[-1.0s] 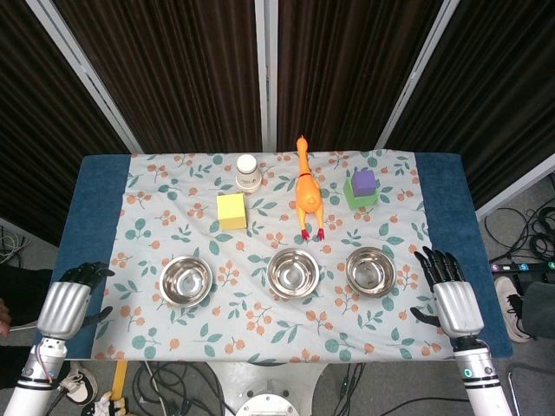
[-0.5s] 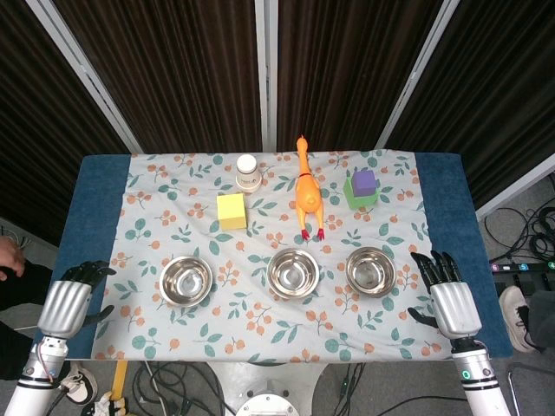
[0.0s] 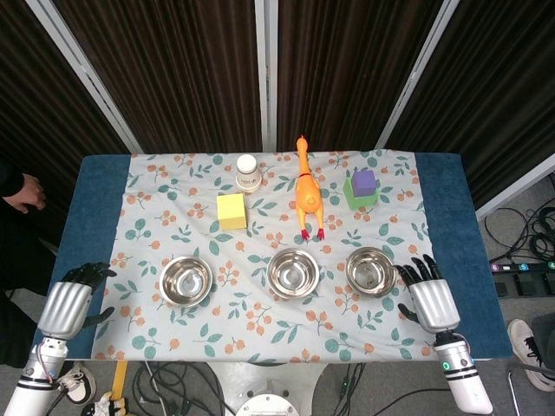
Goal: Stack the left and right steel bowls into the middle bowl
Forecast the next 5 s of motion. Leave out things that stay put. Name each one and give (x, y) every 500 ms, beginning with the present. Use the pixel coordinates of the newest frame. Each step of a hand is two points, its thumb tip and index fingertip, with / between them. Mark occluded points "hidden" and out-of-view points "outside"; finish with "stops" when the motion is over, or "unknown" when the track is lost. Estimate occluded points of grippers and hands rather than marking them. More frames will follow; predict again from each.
steel bowl: (370, 272) (370, 272) (370, 272) (374, 273) (366, 270) (323, 265) (292, 272) stops
left robot hand: (114, 308)/(117, 275) (112, 308)/(114, 275) (111, 308)/(114, 275) (112, 309)/(114, 275) (113, 308)/(115, 275) (109, 307)/(110, 273) (105, 306)/(105, 272) (109, 308)/(111, 275) (127, 314)/(137, 282) (159, 317)/(179, 291) (171, 310)/(191, 288)
right robot hand: (399, 304)/(395, 266) (381, 302)/(371, 268) (372, 298)/(365, 276) (370, 297)/(364, 278) (363, 296)/(355, 275) (321, 293)/(310, 272) (303, 297)/(290, 275) (310, 299)/(291, 266) (325, 291)/(306, 251) (342, 277)/(326, 234) (351, 270)/(338, 224)

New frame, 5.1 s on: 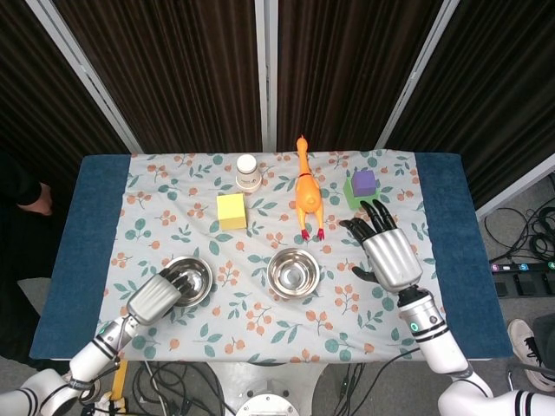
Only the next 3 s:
steel bowl: (186, 281) (184, 281) (198, 280) (224, 278) (269, 275) (288, 274) (294, 273)
left robot hand: (173, 309)/(192, 287) (177, 306)/(193, 287) (184, 307)/(199, 287) (213, 303)/(228, 282) (257, 297)/(273, 277) (272, 293)/(293, 271) (209, 274)/(230, 245)
right robot hand: (353, 269)/(340, 223) (357, 262)/(348, 216) (362, 261)/(352, 214) (369, 259)/(362, 210) (379, 258)/(375, 208) (386, 258)/(386, 206) (391, 266)/(387, 218)

